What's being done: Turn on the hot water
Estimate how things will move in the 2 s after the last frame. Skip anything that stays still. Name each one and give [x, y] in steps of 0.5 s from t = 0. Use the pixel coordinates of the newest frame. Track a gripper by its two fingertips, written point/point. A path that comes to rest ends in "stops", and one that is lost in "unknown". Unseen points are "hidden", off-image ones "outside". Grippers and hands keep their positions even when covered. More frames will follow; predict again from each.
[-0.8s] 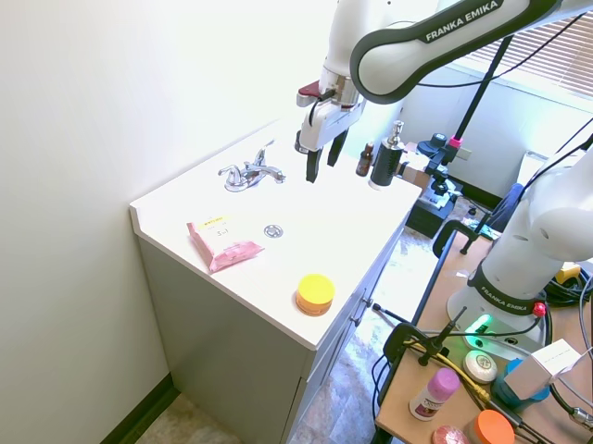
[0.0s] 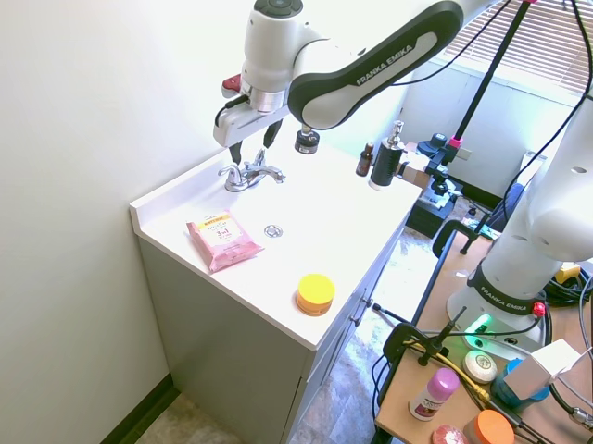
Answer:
robot gripper: [237, 164]/[267, 147] [219, 163]/[248, 146] [220, 170]/[246, 153] [241, 176]/[266, 157] [251, 174]/[276, 155]

